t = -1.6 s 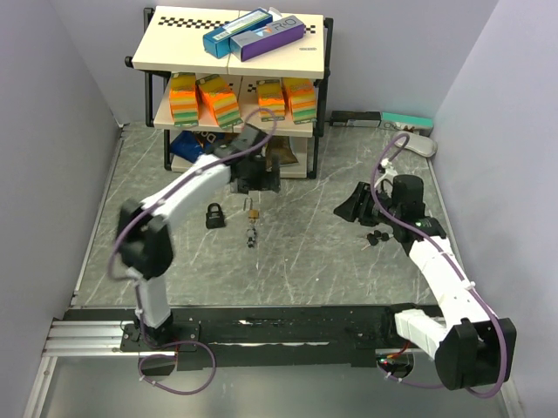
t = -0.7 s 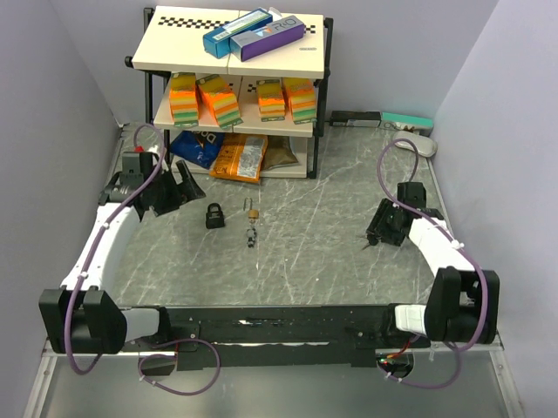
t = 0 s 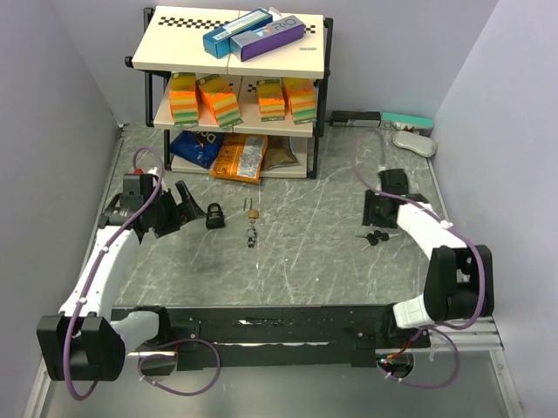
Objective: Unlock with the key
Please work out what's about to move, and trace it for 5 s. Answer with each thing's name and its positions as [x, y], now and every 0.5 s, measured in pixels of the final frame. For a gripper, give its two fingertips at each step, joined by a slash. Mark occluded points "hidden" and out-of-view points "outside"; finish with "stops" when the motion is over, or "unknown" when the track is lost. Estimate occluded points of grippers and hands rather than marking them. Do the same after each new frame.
bunch of black-headed keys: [376, 238] [376, 238] [376, 238] [376, 238] [368, 228] [347, 204] [306, 203] hidden hidden [302, 209] [303, 211]
robot's left gripper: [179, 227]/[204, 214] [182, 227]/[206, 214] [184, 223]/[207, 210] [184, 223]/[207, 210] [185, 221]/[208, 208] [212, 215]/[235, 209] [261, 197]/[281, 200] [287, 191]/[311, 201] [291, 186]/[307, 196] [302, 191]/[307, 195] [304, 193]/[306, 195]
robot's right gripper: [365, 224]/[380, 225] [365, 223]/[378, 221] [362, 229]/[373, 226] [368, 233]/[374, 231] [374, 226]/[374, 226] [355, 199]/[355, 199] [313, 193]/[313, 193] [310, 182]/[310, 182] stops

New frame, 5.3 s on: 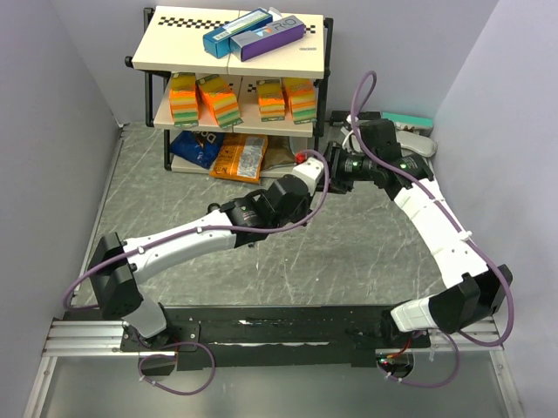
bunch of black-headed keys: [304, 215] [296, 216] [293, 215] [289, 214] stops
robot's left gripper: [307, 203]/[308, 203] [274, 209]/[275, 209] [282, 205]/[283, 205] [290, 207]/[291, 207] [290, 207]/[291, 207] [291, 208]/[292, 208] [292, 208]/[292, 208] [287, 206]/[298, 205] [280, 194]/[288, 192] [289, 194]/[289, 194] [289, 192]/[289, 192]
robot's right gripper: [304, 184]/[312, 188] [310, 179]/[322, 187] [304, 190]/[309, 192] [291, 198]/[291, 198] [289, 198]/[289, 198] [287, 201]/[288, 201] [287, 200]/[287, 200] [288, 200]/[288, 200] [289, 205]/[289, 205] stops

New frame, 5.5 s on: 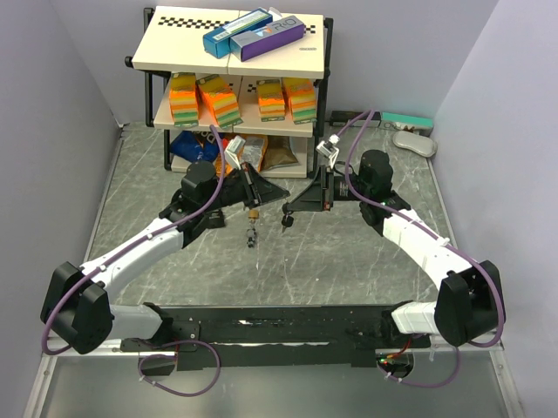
black padlock: [215, 217] [215, 217] [215, 217] [215, 217] [215, 217] [215, 217] [218, 212] [236, 187] [255, 202] [257, 203] [259, 208]
bunch of black-headed keys: [287, 216] [286, 216] [286, 215] [299, 214] [312, 213] [312, 213] [307, 216] [281, 227] [268, 231] stops
robot's left gripper: [288, 192]/[288, 192] [288, 191]/[288, 191] [270, 193]/[285, 187] [218, 210]/[241, 197] [203, 219]/[229, 210] [204, 224]/[223, 219] [214, 219]/[227, 215] [235, 190]/[246, 179] [250, 206]/[262, 195] [252, 205]/[264, 195] [255, 209]/[267, 198]
robot's right gripper: [287, 207]/[287, 207] [286, 208]/[286, 208] [288, 207]/[288, 207] [303, 202]/[303, 202] [315, 205]/[315, 205] [314, 206]/[314, 206] [312, 208]/[312, 208] [279, 224]/[279, 224] [267, 229]/[267, 229] stops

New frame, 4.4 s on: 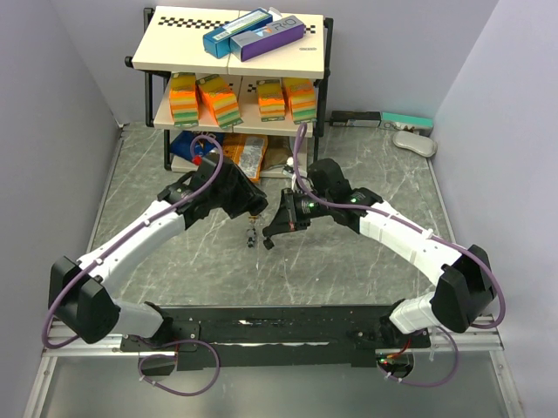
black padlock: [256, 203] [259, 207] [259, 209] [259, 209] [261, 210] [264, 208] [265, 207] [264, 204] [265, 200] [265, 198] [267, 196]
bunch of black-headed keys: [267, 236] [268, 236] [270, 236] [270, 237] [271, 236] [272, 235] [274, 234] [273, 230] [274, 226] [274, 222] [277, 220]
robot's left gripper: [252, 205]/[264, 195] [255, 209]/[267, 199] [254, 211]/[266, 200] [254, 211]/[267, 201] [257, 213]/[269, 202] [259, 209]/[271, 199] [261, 209]/[273, 199] [260, 206]/[272, 195] [261, 203]/[273, 192] [261, 200]/[272, 190] [263, 198]/[275, 188]
robot's right gripper: [267, 233]/[267, 233] [268, 231]/[268, 231] [272, 232]/[272, 232] [272, 233]/[272, 233] [272, 233]/[272, 233] [274, 229]/[274, 229] [275, 228]/[275, 228] [274, 224]/[274, 224] [276, 220]/[276, 220] [275, 217]/[275, 217] [279, 214]/[279, 214]

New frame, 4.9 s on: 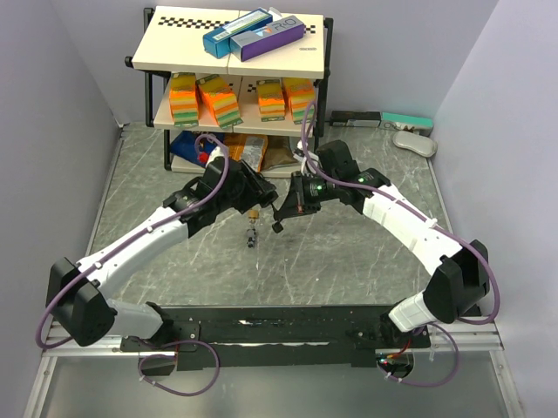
black padlock: [267, 196] [269, 196] [271, 195] [275, 193] [282, 205] [285, 212] [285, 202] [285, 192] [284, 182] [283, 186] [282, 191]
bunch of black-headed keys: [277, 220] [278, 220] [282, 218] [286, 218] [290, 226] [293, 232] [292, 223] [291, 213] [289, 204] [288, 211] [286, 218]
robot's left gripper: [263, 198]/[274, 188] [264, 198]/[276, 189] [267, 198]/[279, 188] [271, 197]/[283, 187] [279, 210]/[290, 199] [283, 217]/[293, 206] [283, 212]/[293, 201] [283, 203]/[293, 192] [284, 185]/[295, 177] [284, 177]/[294, 170] [280, 197]/[291, 188]
robot's right gripper: [278, 214]/[278, 214] [280, 214]/[280, 214] [283, 211]/[283, 211] [287, 210]/[287, 210] [292, 220]/[292, 220] [295, 227]/[295, 227] [292, 217]/[292, 217] [292, 207]/[292, 207] [292, 194]/[292, 194] [291, 187]/[291, 187] [301, 193]/[307, 194]

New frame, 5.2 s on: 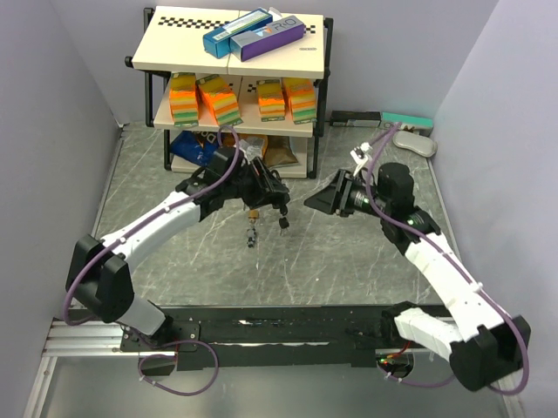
black padlock: [280, 191] [279, 205] [278, 219] [275, 231] [273, 232] [273, 223] [273, 215] [263, 222] [236, 239] [224, 240] [223, 234]
bunch of black-headed keys: [284, 218] [278, 234] [273, 250] [266, 260] [266, 259] [265, 251] [265, 242] [257, 249] [233, 267] [221, 266] [221, 258]
robot's left gripper: [276, 198]/[287, 190] [279, 214]/[287, 213] [279, 227]/[281, 229] [277, 233]/[277, 235] [276, 230]/[277, 233] [270, 222]/[277, 225] [263, 216]/[278, 219] [252, 222]/[267, 224] [218, 241]/[234, 239] [214, 249]/[229, 248] [215, 231]/[230, 231]
robot's right gripper: [305, 201]/[312, 202] [302, 175]/[315, 172] [280, 191]/[291, 184] [275, 205]/[278, 194] [275, 216]/[276, 210] [275, 211]/[280, 207] [281, 204]/[281, 204] [279, 203]/[288, 202] [284, 204]/[297, 204] [291, 202]/[305, 203] [296, 200]/[310, 201]

